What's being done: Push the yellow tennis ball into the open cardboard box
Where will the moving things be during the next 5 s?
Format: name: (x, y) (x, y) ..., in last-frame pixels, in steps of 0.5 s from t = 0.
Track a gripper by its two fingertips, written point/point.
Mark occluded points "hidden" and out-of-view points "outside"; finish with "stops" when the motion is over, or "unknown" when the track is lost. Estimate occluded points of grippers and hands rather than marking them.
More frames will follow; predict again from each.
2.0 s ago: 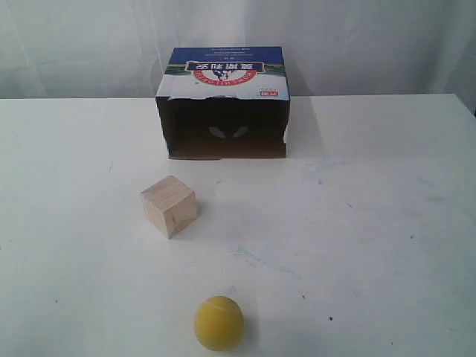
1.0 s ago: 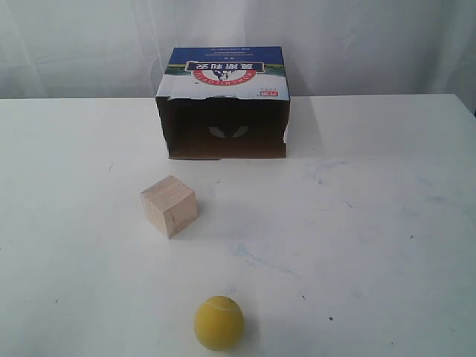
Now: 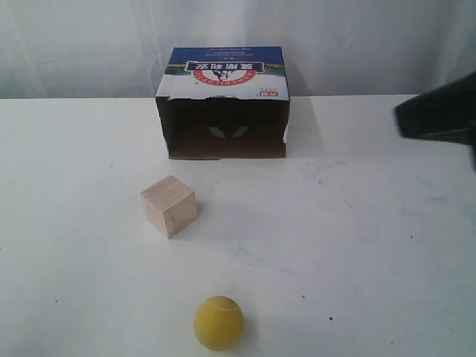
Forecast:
yellow tennis ball: (219, 323) (219, 323) (219, 323) (219, 322) (224, 316) (237, 288) (243, 259) (242, 241) (247, 243) (252, 245) (249, 250)
robot's right gripper: (412, 120)/(412, 120) (201, 292)/(201, 292) (196, 326)/(196, 326) (210, 317)/(210, 317) (219, 310)/(219, 310) (250, 222)/(250, 222) (238, 246)/(238, 246) (235, 237)/(235, 237) (257, 224)/(257, 224) (275, 203)/(275, 203) (244, 225)/(244, 224)

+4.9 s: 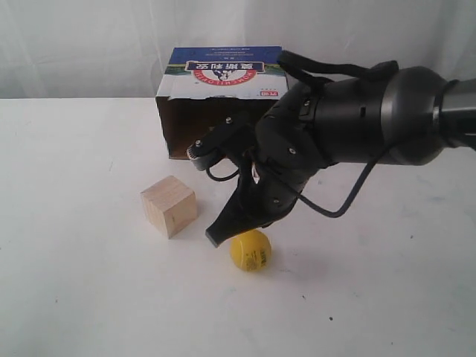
yellow tennis ball: (251, 250) (242, 251) (241, 248) (255, 232) (268, 205) (268, 175) (255, 122) (240, 97) (236, 96) stops
robot's right gripper: (253, 218)/(253, 218) (237, 245)/(237, 245) (231, 242)/(231, 242) (253, 191)/(254, 191) (275, 213)/(275, 213) (285, 204)/(285, 204) (249, 63)/(249, 63) (277, 155)/(277, 155) (329, 189)/(330, 189) (435, 205)/(435, 205) outside

